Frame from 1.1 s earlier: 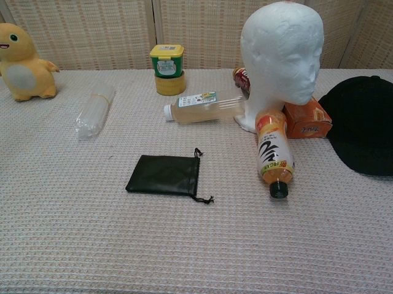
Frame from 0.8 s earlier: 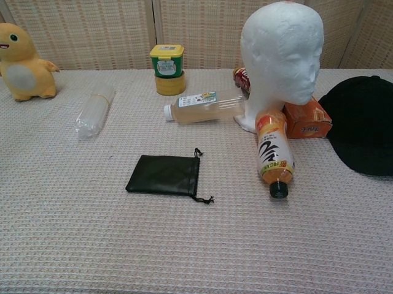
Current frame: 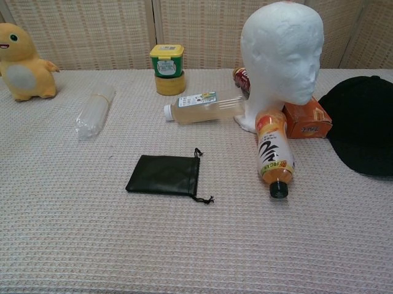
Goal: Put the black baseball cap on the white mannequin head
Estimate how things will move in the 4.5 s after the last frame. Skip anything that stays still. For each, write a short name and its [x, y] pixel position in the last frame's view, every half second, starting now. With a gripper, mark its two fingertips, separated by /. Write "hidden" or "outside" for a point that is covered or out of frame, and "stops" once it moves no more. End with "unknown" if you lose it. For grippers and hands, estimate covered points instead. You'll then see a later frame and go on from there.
black baseball cap: [366, 124] [366, 124] [366, 124] [365, 114] [368, 89] [369, 67] [359, 32] [311, 8] [297, 14] [295, 29]
right gripper: outside outside outside outside outside outside outside outside [306, 38]/[305, 44] [345, 51]/[344, 55]

